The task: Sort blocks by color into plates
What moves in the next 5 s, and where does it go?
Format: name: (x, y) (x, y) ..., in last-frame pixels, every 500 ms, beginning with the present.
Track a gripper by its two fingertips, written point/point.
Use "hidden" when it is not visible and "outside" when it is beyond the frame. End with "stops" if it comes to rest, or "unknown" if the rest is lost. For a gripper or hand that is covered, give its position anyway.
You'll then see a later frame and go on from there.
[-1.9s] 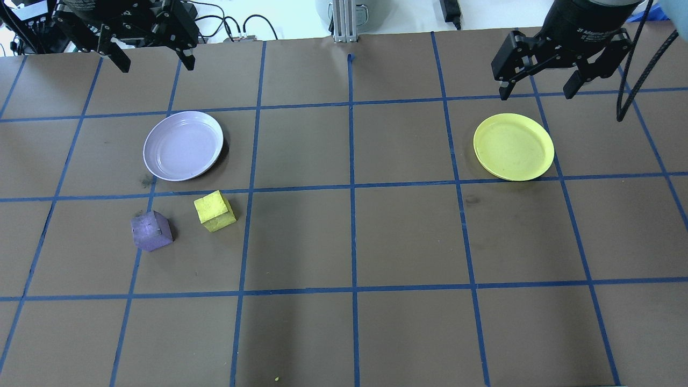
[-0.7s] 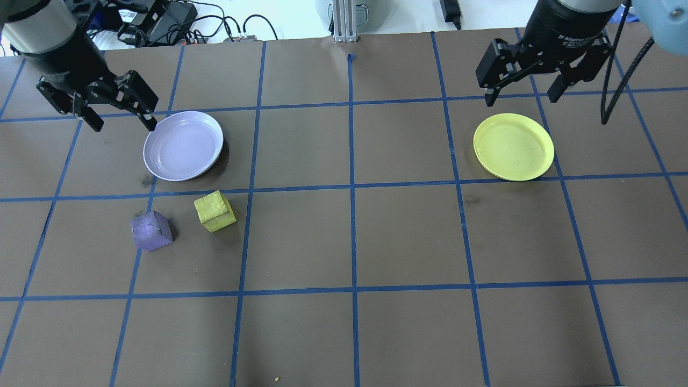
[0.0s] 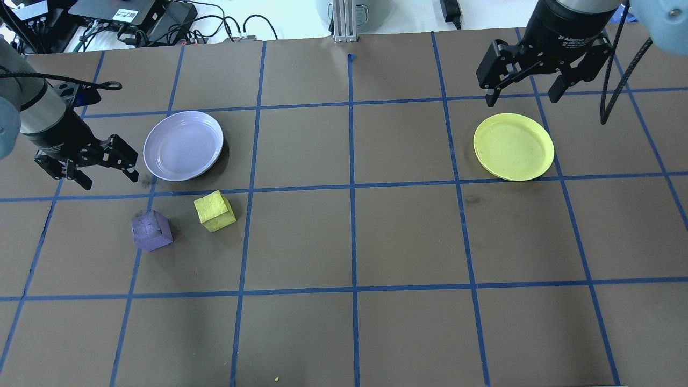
purple block: (152, 231) (152, 231) (152, 231) (152, 231) (152, 232) (150, 234) (147, 234) (149, 213) (146, 171) (153, 142) (162, 143)
robot's left gripper: (91, 186)/(135, 179) (103, 211)/(145, 197) (109, 221)/(149, 206) (115, 222)/(154, 206) (121, 236)/(160, 222) (142, 239)/(150, 236) (146, 236)/(146, 236) (151, 219)/(151, 219) (142, 172)/(142, 172) (152, 141)/(152, 141) (161, 143)/(163, 143)

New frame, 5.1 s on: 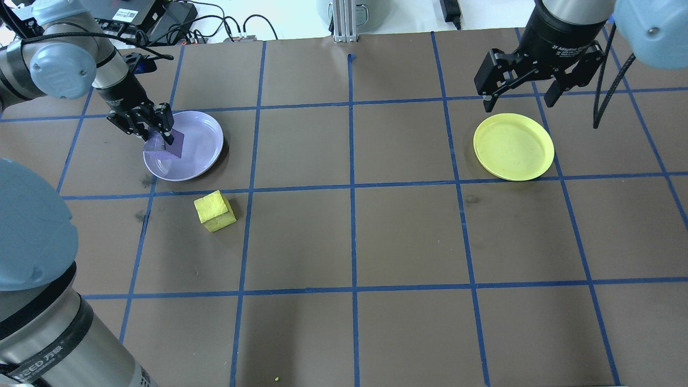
yellow block: (215, 211) (215, 211) (215, 211) (215, 211) (215, 211) (215, 211) (215, 211) (215, 211) (213, 213) (218, 211) (245, 201)
robot's left gripper: (161, 144)/(164, 144) (150, 150)/(171, 147) (143, 150)/(179, 146) (142, 145)/(180, 138) (137, 136)/(176, 124) (173, 159)/(211, 142) (187, 198)/(224, 182) (196, 217)/(227, 204) (213, 215)/(213, 215) (217, 213)/(217, 213) (239, 200)/(239, 200)

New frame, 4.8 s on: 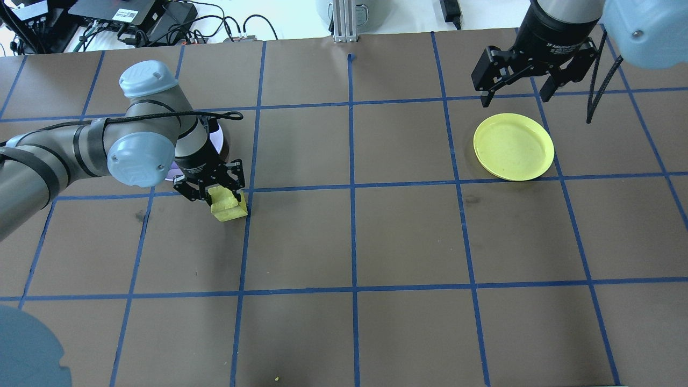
yellow block: (227, 203) (288, 197) (344, 212) (381, 216) (391, 214) (388, 216) (384, 221) stops
robot's left gripper: (226, 205)/(226, 205) (284, 197)/(284, 197) (346, 217)/(346, 217) (386, 216)/(386, 216) (392, 216)/(392, 216) (391, 217)/(391, 217) (368, 222)/(403, 223) (365, 220)/(406, 219) (365, 209)/(407, 207) (321, 172)/(365, 168) (247, 142)/(294, 136)
robot's right gripper: (486, 103)/(541, 98) (486, 102)/(542, 98) (486, 103)/(542, 98) (486, 102)/(541, 97) (486, 102)/(542, 97) (487, 102)/(542, 96) (487, 102)/(542, 96) (488, 102)/(543, 96) (488, 104)/(543, 98) (486, 108)/(540, 102) (474, 126)/(527, 126)

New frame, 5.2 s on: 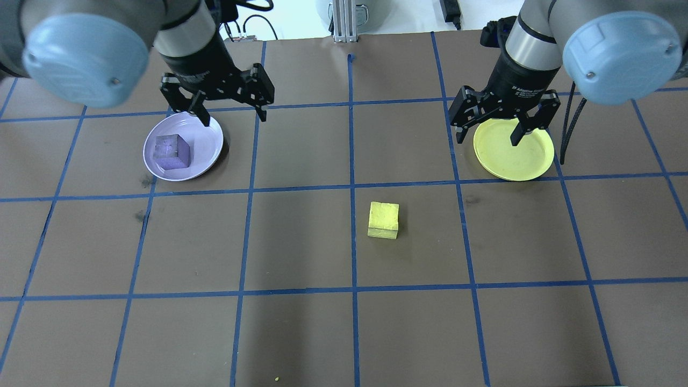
yellow block: (384, 220) (384, 220) (384, 220) (384, 220) (384, 220) (385, 221) (389, 218) (398, 185) (445, 136) (495, 110) (512, 121)
robot's left gripper: (210, 121)/(262, 116) (123, 84)/(188, 78) (97, 79)/(166, 71) (102, 76)/(169, 64) (91, 79)/(154, 61) (80, 76)/(145, 63) (72, 72)/(136, 59) (67, 69)/(133, 57) stops
robot's right gripper: (460, 140)/(511, 143) (412, 165)/(459, 168) (385, 188)/(429, 192) (371, 199)/(412, 203) (369, 214)/(410, 216) (386, 229)/(393, 230) (389, 227)/(389, 227) (390, 193)/(390, 193) (441, 138)/(441, 138) (501, 114)/(501, 114) (511, 127)/(517, 126)

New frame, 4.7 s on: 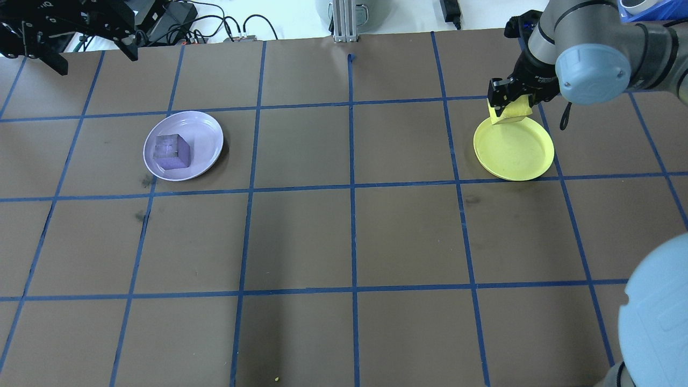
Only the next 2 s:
yellow block: (510, 108) (514, 132) (512, 141) (506, 144) (506, 144)
robot's right gripper: (510, 114)/(510, 114) (503, 138)/(525, 135) (497, 142)/(536, 135) (505, 128)/(545, 120) (524, 93)/(573, 85)

